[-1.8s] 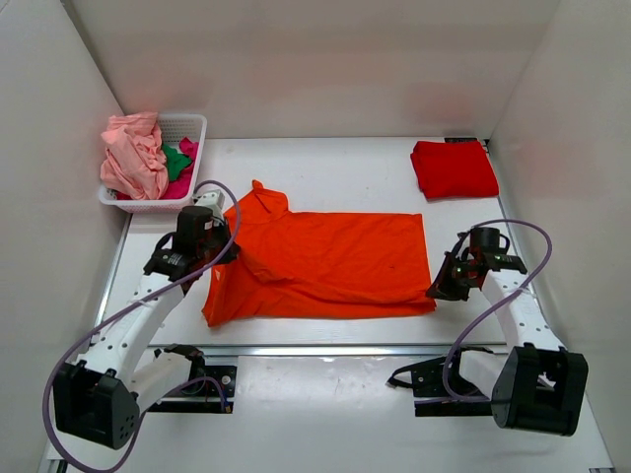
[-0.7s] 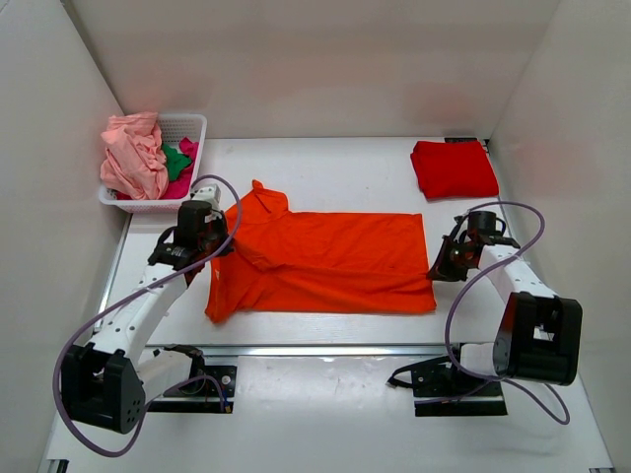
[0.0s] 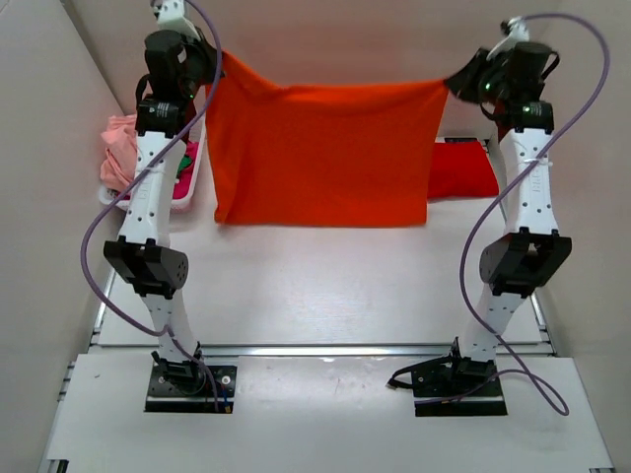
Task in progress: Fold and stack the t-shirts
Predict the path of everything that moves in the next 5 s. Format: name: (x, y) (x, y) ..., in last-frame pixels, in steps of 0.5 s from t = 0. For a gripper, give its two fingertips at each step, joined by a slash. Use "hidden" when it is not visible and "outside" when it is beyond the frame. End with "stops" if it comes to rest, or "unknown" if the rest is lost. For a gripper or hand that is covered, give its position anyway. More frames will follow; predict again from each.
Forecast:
orange t-shirt: (317, 151) (316, 170) (308, 190) (301, 218) (303, 175) (314, 153) (321, 203) (324, 237) (325, 236) (325, 230) (325, 228)
robot's left gripper: (221, 49)/(221, 49) (203, 61)/(203, 61) (197, 136)/(197, 136) (168, 58)/(168, 58) (220, 38)/(220, 38) (226, 44)/(226, 44) (246, 244)/(246, 244) (255, 294)/(255, 294) (246, 284)/(246, 284) (242, 253)/(242, 253) (234, 235)/(234, 235)
robot's right gripper: (448, 82)/(448, 82) (467, 113)/(467, 113) (447, 162)/(447, 162) (467, 119)/(467, 119) (415, 110)/(415, 110) (433, 103)/(433, 103) (424, 222)/(424, 222) (427, 288)/(427, 288) (431, 301)/(431, 301) (431, 274)/(431, 274) (431, 265)/(431, 265)

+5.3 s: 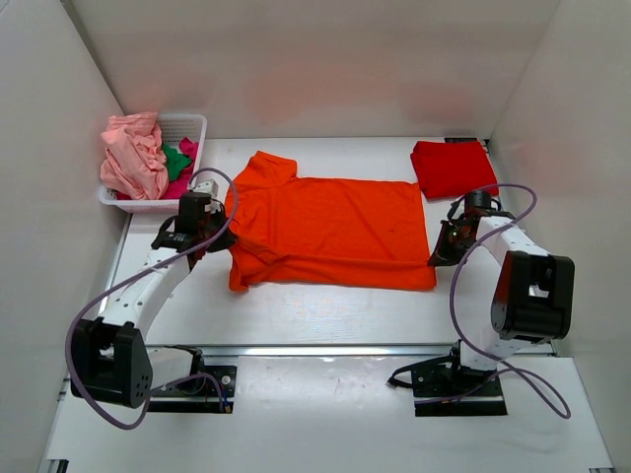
robot's left gripper: (234, 236)/(234, 236) (233, 235)/(233, 235) (233, 231)/(233, 231) (214, 195)/(230, 192) (223, 279)/(234, 276) (229, 282)/(242, 277) (236, 279)/(236, 279) (235, 268)/(235, 268) (223, 251)/(223, 251) (219, 235)/(219, 235) (208, 240)/(232, 253)
robot's right gripper: (430, 264)/(430, 264) (428, 258)/(428, 258) (425, 252)/(428, 253) (428, 222)/(448, 228) (420, 253)/(440, 260) (419, 253)/(438, 260) (420, 260)/(439, 266) (418, 274)/(429, 278) (430, 278)/(430, 278) stops

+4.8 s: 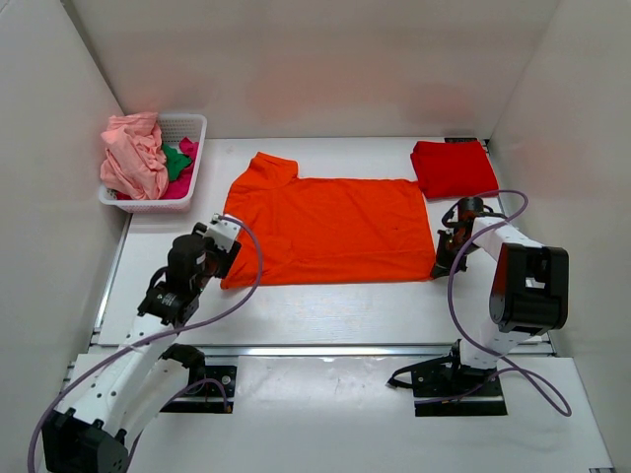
robot's left gripper: (209, 237)/(231, 249) (208, 249)/(225, 254) (213, 253)/(229, 251) (225, 268)/(241, 266) (233, 274)/(233, 274) (208, 257)/(224, 256) (216, 258)/(232, 256) (242, 240)/(258, 238) (250, 245)/(264, 244) (255, 243)/(255, 243) (263, 219)/(263, 219)
robot's right gripper: (432, 275)/(432, 275) (434, 276)/(434, 276) (439, 276)/(439, 276) (446, 276)/(446, 276) stops

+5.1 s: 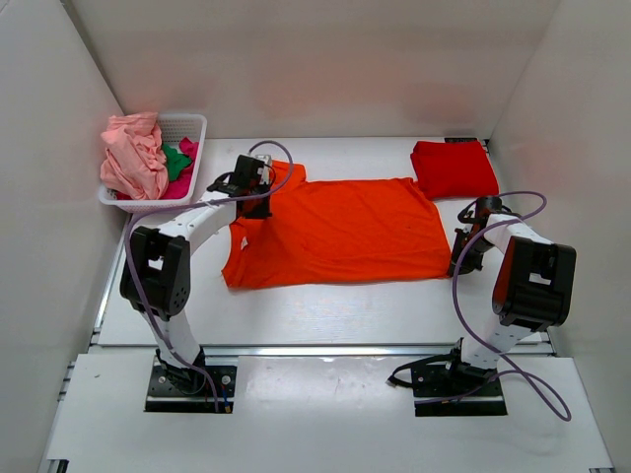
robot's left gripper: (265, 215)/(265, 215) (273, 205)/(273, 205) (235, 228)/(252, 229) (225, 264)/(242, 265) (233, 276)/(233, 276) (221, 275)/(225, 275) (212, 274)/(227, 274) (223, 279)/(223, 279) (211, 278)/(220, 277) (218, 231)/(238, 228) (241, 277)/(253, 276)
robot's right gripper: (448, 274)/(448, 274) (449, 274)/(449, 274) (450, 274)/(450, 274) (450, 274)/(450, 274) (450, 274)/(450, 274) (450, 274)/(450, 274) (451, 274)/(451, 274) (451, 274)/(451, 274) (452, 274)/(452, 274) (445, 243)/(457, 247) (420, 267)/(431, 269)

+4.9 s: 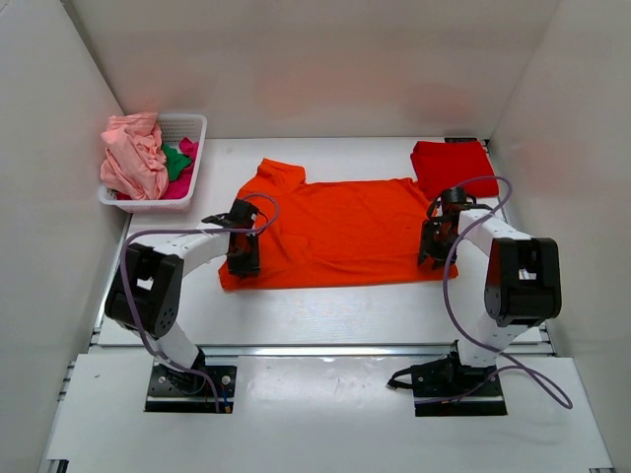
orange t-shirt: (332, 231) (325, 239) (321, 253) (320, 253) (320, 253) (320, 253) (320, 253) (320, 253) (321, 254) (322, 257) (324, 264)
robot's left gripper: (243, 276)/(255, 275) (230, 287)/(243, 286) (218, 263)/(234, 259) (245, 166)/(260, 162) (246, 176)/(261, 173) (254, 181)/(265, 180) (257, 183)/(257, 183) (260, 171)/(260, 171) (257, 188)/(257, 188) (244, 198)/(244, 198) (234, 232)/(234, 232)
robot's right gripper: (420, 264)/(431, 266) (412, 278)/(423, 281) (413, 284)/(425, 287) (422, 221)/(434, 224) (422, 212)/(436, 217) (419, 206)/(436, 211) (417, 202)/(433, 208) (419, 205)/(431, 209) (419, 203)/(419, 203) (421, 204)/(421, 204) (426, 213)/(426, 213)

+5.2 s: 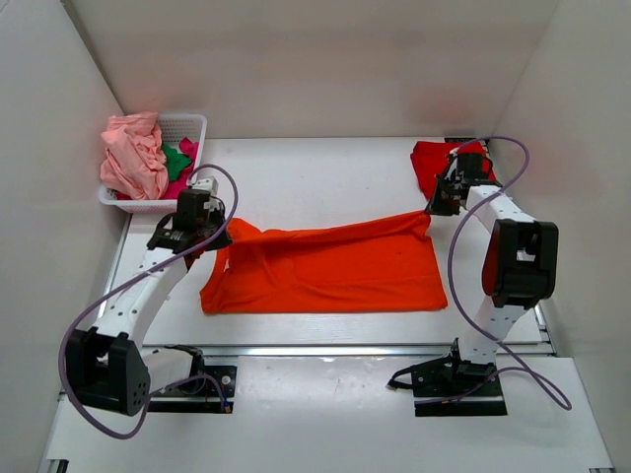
robot's left gripper: (229, 235)/(229, 235) (224, 251)/(224, 251) (225, 266)/(225, 266) (224, 277)/(224, 277) (225, 287)/(225, 287) (235, 287)/(235, 287) (247, 300)/(247, 300) (236, 277)/(236, 277) (207, 277)/(232, 271) (224, 267)/(247, 258) (236, 273)/(257, 267)
robot's right gripper: (427, 211)/(427, 211) (431, 227)/(431, 227) (431, 239)/(431, 239) (430, 255)/(430, 255) (435, 258)/(449, 262) (430, 256)/(445, 260) (430, 250)/(445, 254) (428, 250)/(444, 254) (422, 240)/(440, 242) (391, 244)/(409, 243) (386, 263)/(403, 263)

